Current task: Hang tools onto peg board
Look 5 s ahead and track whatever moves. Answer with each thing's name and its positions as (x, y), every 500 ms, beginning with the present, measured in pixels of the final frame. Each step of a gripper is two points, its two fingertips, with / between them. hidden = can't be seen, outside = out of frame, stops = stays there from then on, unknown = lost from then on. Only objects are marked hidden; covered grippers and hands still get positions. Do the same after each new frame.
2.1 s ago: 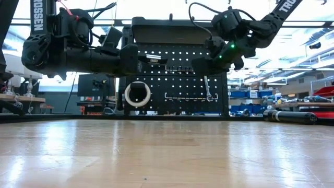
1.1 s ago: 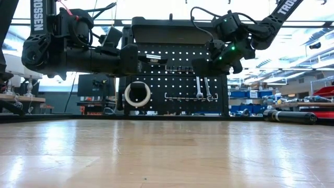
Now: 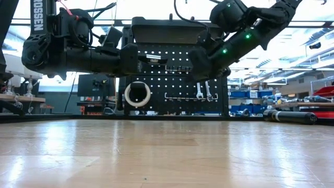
robot's left gripper: (149, 66)/(149, 66) (149, 67)/(149, 67) (149, 71)/(149, 71) (149, 71)/(149, 71) (149, 66)/(149, 66) (141, 53)/(141, 53) (142, 66)/(142, 66) (146, 53)/(146, 53) (139, 45)/(139, 45) (142, 47)/(142, 47) (139, 42)/(139, 42)
robot's right gripper: (186, 82)/(192, 82) (187, 79)/(193, 78) (181, 43)/(185, 42) (181, 45)/(185, 44) (181, 33)/(185, 33) (183, 32)/(187, 31) (184, 32)/(188, 32) (187, 42)/(191, 42) (188, 48)/(192, 47) (183, 45)/(186, 46) (171, 67)/(174, 64)

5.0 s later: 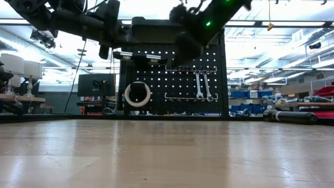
robot's left gripper: (139, 42)/(139, 42) (141, 47)/(141, 47) (142, 47)/(142, 47) (144, 52)/(144, 52) stops
robot's right gripper: (172, 66)/(176, 63) (155, 68)/(158, 64) (164, 65)/(168, 61) (183, 31)/(188, 29) (214, 6)/(221, 5) (215, 4)/outside (213, 12)/(222, 8) (206, 12)/(215, 12) (205, 23)/(214, 22) (208, 21)/(211, 21) (209, 18)/(210, 18)

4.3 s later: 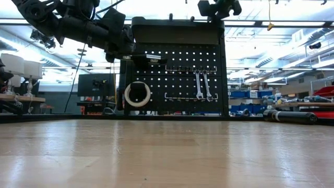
clear safety glasses: (208, 25) (208, 20) (208, 16) (208, 11) (214, 53) (225, 92) (272, 112) (272, 112) (272, 113) stops
robot's right gripper: (207, 21)/(212, 21) (209, 22)/(210, 22) (211, 0)/(212, 0) outside/(214, 0) (215, 40)/(215, 41) (228, 73)/(228, 75) (223, 65)/(223, 70) (204, 42)/(205, 47) (185, 22)/(188, 24) outside (185, 8)/(193, 10)

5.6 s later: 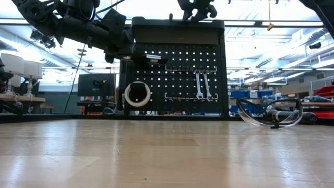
red and blue pliers: (181, 29) (180, 29) (179, 26) (180, 21) (185, 9) (186, 8) (186, 9) (186, 9) stops
robot's left gripper: (144, 52)/(144, 52) (144, 55)/(144, 55) (144, 55)/(144, 55) (144, 55)/(144, 55) (144, 55)/(144, 55) (144, 52)/(144, 52) (149, 36)/(149, 36) (164, 17)/(166, 17) (171, 5)/(178, 12) (174, 0)/(180, 10) outside/(182, 2)
robot's right gripper: (182, 22)/(190, 24) (183, 24)/(189, 25) (184, 24)/(187, 25) (187, 13)/(189, 13) outside outside outside outside stops

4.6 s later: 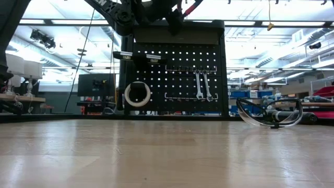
red and blue pliers: (188, 8) (188, 7) (189, 6) (196, 21) (187, 73) (184, 108) (181, 122) (178, 124) stops
robot's left gripper: outside/(180, 9) outside/(182, 1) outside (193, 7)/(195, 11) (182, 52)/(183, 56) (175, 87)/(174, 93) (178, 75)/(180, 84) (163, 48)/(168, 48) (134, 46)/(138, 52) (121, 41)/(123, 50) (125, 44)/(126, 54)
robot's right gripper: (194, 0)/(196, 0) outside outside (201, 1)/(201, 2) (207, 20)/(207, 20) (208, 14)/(208, 14) (211, 12)/(212, 12) (217, 32)/(217, 31) (212, 53)/(213, 52) (197, 56)/(198, 55) (198, 78)/(200, 76)

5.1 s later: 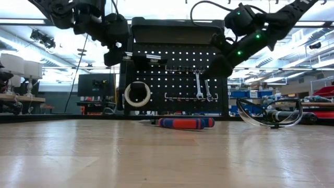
black and silver spirit level: (140, 58) (140, 58) (140, 58) (140, 58) (140, 57) (140, 52) (143, 43) (146, 36) (138, 65) (120, 97) (136, 101)
robot's left gripper: (125, 44)/(126, 55) (124, 45)/(124, 56) (125, 47)/(125, 58) (124, 53)/(124, 64) (124, 58)/(124, 60) (123, 50)/(123, 52) (126, 41)/(126, 43) (125, 38)/(125, 41) (123, 71)/(124, 71) (83, 99)/(83, 97) (105, 109)/(105, 108)

